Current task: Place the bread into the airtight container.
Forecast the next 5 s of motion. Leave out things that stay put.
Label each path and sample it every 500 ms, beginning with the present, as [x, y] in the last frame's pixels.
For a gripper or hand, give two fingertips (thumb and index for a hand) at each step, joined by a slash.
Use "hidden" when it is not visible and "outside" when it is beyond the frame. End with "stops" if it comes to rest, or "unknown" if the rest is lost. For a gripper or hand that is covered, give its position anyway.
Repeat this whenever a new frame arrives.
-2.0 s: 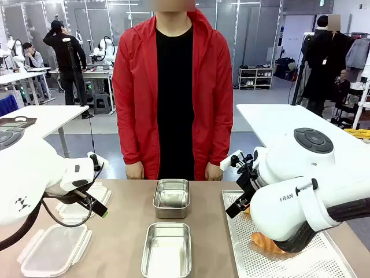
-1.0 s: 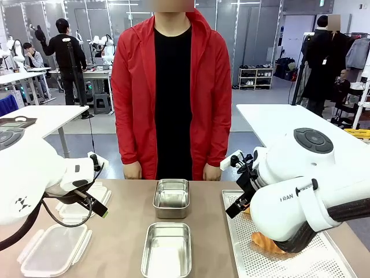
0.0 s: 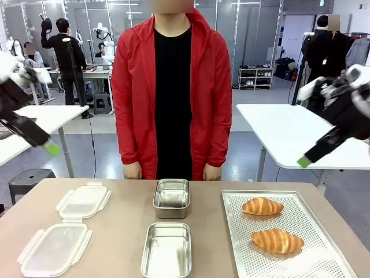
robot's left gripper: [53, 151]/[38, 142] outside outside outside stops
robot's right gripper: [324, 149]/[305, 163] outside/[357, 155] outside/[361, 156] outside/[361, 156] [311, 132]/[323, 163] [278, 152]/[290, 181] [264, 195]/[275, 222] [274, 216]/[282, 241] [279, 230]/[286, 254] [281, 231]/[286, 255] [277, 236]/[280, 253]

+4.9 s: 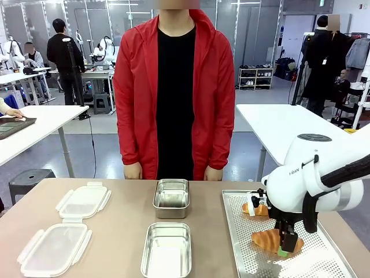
large croissant: [277, 241] [277, 243] [279, 231] [263, 188] [208, 178] [171, 197] [169, 211] [169, 211] [169, 212] [174, 227] [175, 241]
robot's right gripper: [278, 234]/[281, 254] [277, 241]/[278, 249] [279, 228]/[280, 235] [263, 188]/[264, 195] [209, 178]/[209, 184] [172, 197]/[170, 203] [171, 210]/[168, 216] [170, 209]/[168, 215] [170, 209]/[168, 215] [179, 226]/[172, 231] [173, 240]/[162, 241]

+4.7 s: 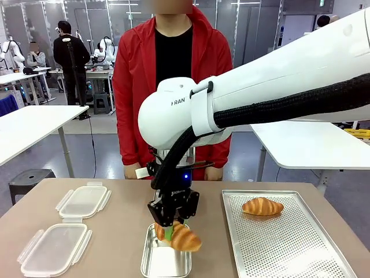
large croissant: [177, 236] [174, 243] [170, 251] [167, 255] stops
hand on the left: [141, 180]/[137, 183] [141, 180]/[137, 183] [141, 180]/[137, 183] [141, 179]/[137, 183] [142, 179]/[138, 182] [142, 179]/[138, 182] [142, 179]/[138, 182] [143, 179]/[139, 182] [146, 177]/[142, 181] [156, 171]/[154, 175] [113, 194]/[103, 201]
hand on the right: [205, 181]/[209, 185] outside outside outside outside outside outside [208, 181]/[212, 184] [210, 180]/[214, 184] [212, 179]/[216, 182] [203, 178]/[200, 183]
robot's right gripper: [179, 236]/[169, 239] [170, 243]/[159, 245] [180, 248]/[153, 250] [181, 243]/[153, 246] [185, 242]/[155, 245] [184, 240]/[154, 243] [184, 240]/[154, 243] [186, 225]/[156, 228] [219, 192]/[192, 195] [264, 188]/[242, 196] [279, 191]/[262, 201]

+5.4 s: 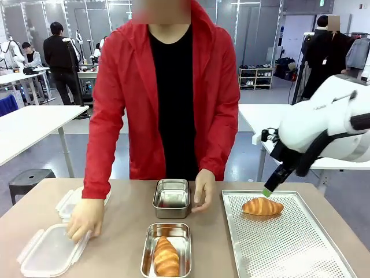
large clear plastic lid: [55, 250] [91, 244] [161, 234] [164, 237] [166, 245] [166, 247] stops
hand on the left: [95, 235]/[76, 240] [108, 221]/[87, 233] [142, 208]/[131, 227] [140, 217]/[131, 237] [140, 229]/[135, 250] [146, 239]/[142, 262] [152, 249]/[149, 273] [157, 259]/[156, 277] [131, 225]/[129, 239] [129, 197]/[129, 204] [155, 179]/[152, 182]
hand on the right: [197, 202]/[193, 211] [191, 214]/[192, 224] [183, 221]/[191, 237] [187, 227]/[197, 244] [189, 227]/[195, 248] [175, 221]/[178, 243] [161, 214]/[161, 237] [165, 219]/[159, 238] [228, 174]/[232, 186] [227, 166]/[232, 171] [224, 177]/[228, 181]
robot's right gripper: [278, 186]/[263, 197] [278, 185]/[263, 196] [278, 183]/[265, 195] [288, 178]/[279, 191] outside outside outside outside outside outside outside

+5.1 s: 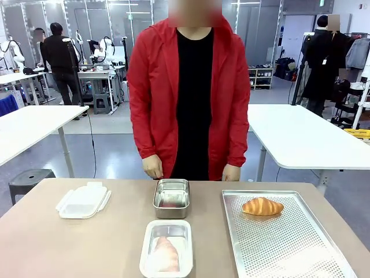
small croissant: [262, 207] [262, 207] [262, 207] [262, 207] [262, 207] [262, 207] [262, 207] [262, 207] [263, 207] [264, 202] [259, 180]
hand on the left: [161, 175]/[157, 178] [149, 176]/[145, 176] [141, 177]/[137, 177] [133, 178]/[129, 179] [140, 178]/[136, 181] [143, 178]/[139, 181] stops
hand on the right: [224, 179]/[228, 184] [225, 178]/[229, 181] [214, 178]/[218, 181] [201, 179]/[204, 182] [203, 179]/[208, 183] stops
robot's right gripper: outside [309, 170]/[325, 191] [272, 180]/[285, 199] [272, 181]/[284, 201] [271, 182]/[280, 201] [262, 192]/[268, 210] [260, 195]/[265, 213] [261, 198]/[266, 216] [261, 204]/[264, 215] [263, 203]/[265, 210] [262, 180]/[264, 186]

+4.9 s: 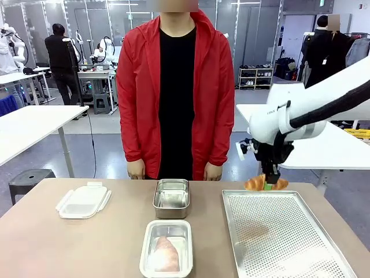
small croissant: [266, 183] [230, 169] [189, 169] [174, 176] [175, 180] [178, 184] [180, 186] [177, 189] [170, 195] [167, 199] [169, 200]
robot's right gripper: [265, 184]/[267, 190] [230, 168]/[231, 175] [187, 167]/[187, 173] [174, 176]/[173, 182] [174, 176]/[173, 183] [185, 185]/[181, 190] [186, 185]/[177, 188] [180, 189]/[171, 190] [179, 191]/[164, 192] [183, 187]/[160, 189] [183, 187]/[160, 189]

